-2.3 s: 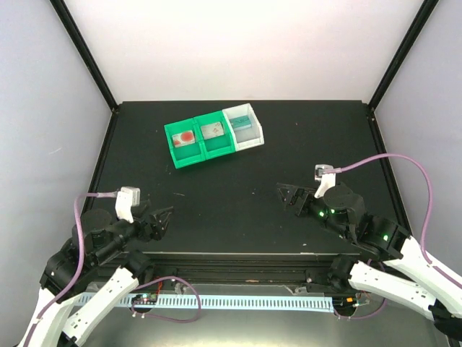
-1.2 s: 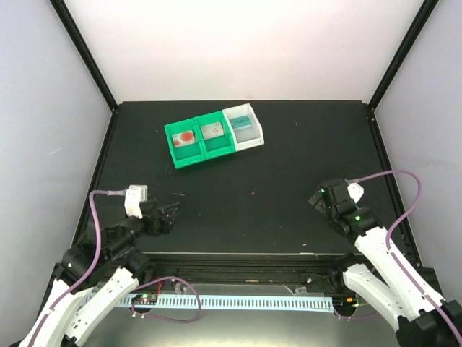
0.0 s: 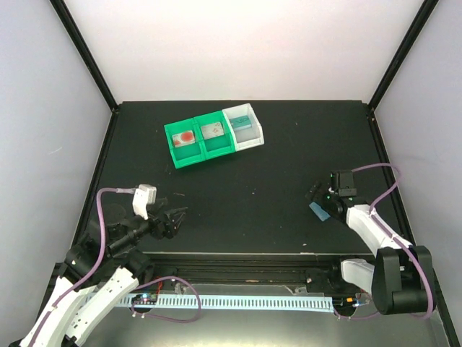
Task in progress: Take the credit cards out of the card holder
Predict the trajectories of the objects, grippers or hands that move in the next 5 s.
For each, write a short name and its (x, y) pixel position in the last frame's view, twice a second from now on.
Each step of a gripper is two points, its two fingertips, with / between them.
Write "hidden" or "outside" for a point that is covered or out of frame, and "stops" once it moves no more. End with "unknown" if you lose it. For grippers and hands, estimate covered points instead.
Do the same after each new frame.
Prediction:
blue card holder: (325, 207) (283, 207) (259, 213) (249, 216) (248, 215) (246, 214) (243, 211) (235, 216) (227, 221) (220, 225) (220, 222)
left gripper: (188, 207)/(186, 213) (189, 208)/(187, 213) (199, 212)/(198, 216) (213, 214)/(212, 217) (218, 216)/(217, 219) (218, 217)/(217, 220) (214, 215)/(214, 218) (216, 217)/(215, 220) (217, 219)/(217, 222) (218, 221)/(217, 224) (212, 222)/(211, 226)
right gripper: (307, 195)/(320, 206) (265, 197)/(274, 208) (246, 206)/(248, 214) (251, 216)/(250, 221) (253, 216)/(252, 220) (251, 214)/(250, 218) (250, 213)/(250, 216) (242, 217)/(242, 220) (233, 221)/(233, 224) (225, 224)/(225, 227) (226, 222)/(226, 226)

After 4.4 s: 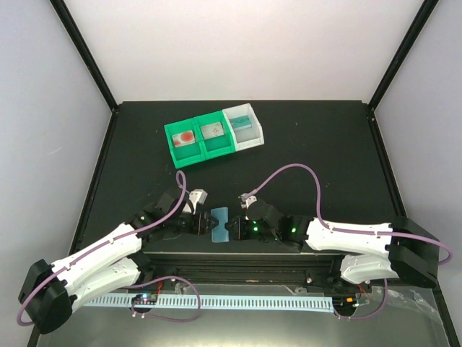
blue card holder: (220, 225) (220, 223) (223, 224) (226, 226) (226, 225) (228, 224) (232, 224) (232, 225) (230, 226) (232, 226) (235, 226)
left gripper: (219, 220)/(218, 224) (213, 222)/(212, 226) (211, 224)/(211, 227) (214, 225)/(214, 228) (217, 225)/(217, 228) (216, 225)/(216, 228) (209, 226)/(209, 229) (210, 227)/(210, 230) (215, 226)/(214, 230) stops
right gripper: (225, 224)/(225, 228) (226, 223)/(226, 226) (231, 222)/(231, 225) (231, 223)/(231, 227) (227, 225)/(227, 229) (232, 221)/(232, 226) (249, 220)/(249, 225) (257, 227)/(257, 232) (259, 231)/(259, 238) (242, 221)/(243, 227) (243, 219)/(244, 223)

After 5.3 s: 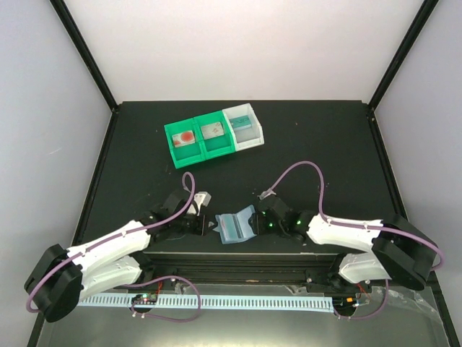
blue card holder: (236, 226) (239, 227) (241, 229) (242, 230) (243, 229) (245, 229) (243, 233) (241, 234) (238, 235) stops
teal VIP credit card: (230, 228) (232, 227) (234, 230) (235, 231) (238, 230) (252, 229) (252, 233) (249, 233) stops
left gripper: (215, 223)/(214, 228) (218, 222)/(217, 227) (221, 223)/(220, 227) (227, 224)/(226, 227) (232, 222)/(231, 225) (231, 221)/(230, 225) (229, 225)/(229, 228) (230, 224)/(229, 227) (234, 222)/(233, 225) (240, 225)/(239, 228) (242, 227)/(241, 231)
right gripper: (249, 219)/(249, 223) (254, 224)/(254, 228) (258, 228)/(258, 231) (259, 229)/(259, 231) (259, 229)/(259, 232) (260, 226)/(260, 230) (255, 222)/(256, 226) (253, 229)/(253, 232) (254, 233)/(254, 236) stops

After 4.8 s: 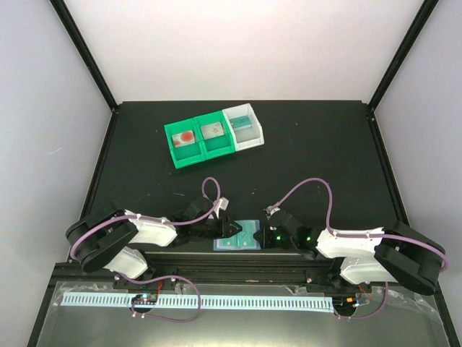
teal VIP credit card: (247, 234) (246, 234) (240, 231) (234, 229) (231, 230) (232, 242) (233, 250) (232, 252) (233, 244) (240, 201) (249, 197)
left gripper: (243, 227)/(242, 231) (240, 228)/(240, 231) (235, 225)/(235, 229) (230, 223)/(230, 226) (226, 223)/(225, 226) (228, 235)/(227, 238) (228, 243)/(227, 246) (227, 243)/(226, 247) (223, 237)/(221, 244) (209, 214)/(207, 221) (208, 183)/(207, 189)
right gripper: (253, 234)/(253, 237) (253, 234)/(253, 237) (254, 234)/(254, 237) (254, 233)/(254, 236) (251, 224)/(251, 228) (247, 226)/(244, 234) (244, 234)/(241, 242) (242, 241)/(242, 245) (242, 235)/(242, 239) (249, 198)/(249, 201) (258, 196)/(259, 199)

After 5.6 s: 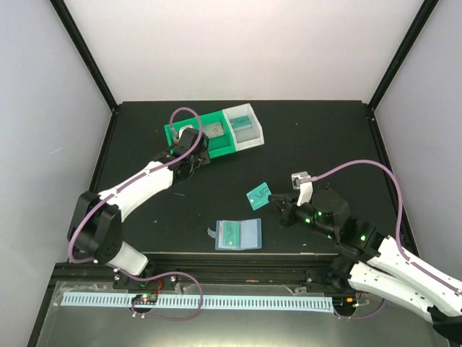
teal VIP credit card: (259, 196) (259, 197) (262, 202) (266, 202) (271, 199) (270, 191) (263, 172) (253, 153) (241, 142) (239, 148) (241, 149)
green and white three-compartment tray: (214, 136) (214, 136) (214, 136) (212, 141) (212, 152) (213, 162) stops
left gripper: (207, 146)/(209, 152) (204, 140)/(211, 142) (202, 141)/(210, 141) (200, 145)/(205, 145) (199, 158)/(204, 157) (200, 169)/(206, 168) (207, 169)/(209, 173) (210, 184)/(208, 191) (209, 205)/(207, 210) (209, 211)/(207, 216) (209, 212)/(207, 217)
right gripper: (269, 196)/(269, 200) (269, 197)/(269, 201) (272, 202)/(272, 205) (276, 203)/(276, 207) (280, 200)/(280, 203) (277, 192)/(278, 195) (270, 173)/(270, 177) (259, 154)/(259, 158) (244, 143)/(244, 148) (238, 145)/(238, 150) (238, 144)/(238, 151)

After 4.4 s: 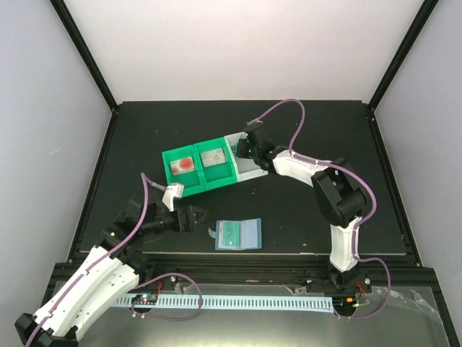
left gripper: (209, 210)/(207, 215) (209, 211)/(207, 216) (210, 214)/(209, 219) (211, 219)/(210, 223) (212, 222)/(212, 226) (214, 224)/(214, 228) (217, 226)/(216, 230) (219, 229)/(219, 232) (223, 231)/(223, 234) stops
right gripper: (238, 145)/(238, 150) (238, 145)/(238, 150) (240, 143)/(240, 152) (248, 161)/(249, 168) (251, 182)/(253, 189) (247, 197)/(249, 203) (244, 212)/(245, 217) (240, 224)/(241, 228) (236, 229)/(237, 232) stops

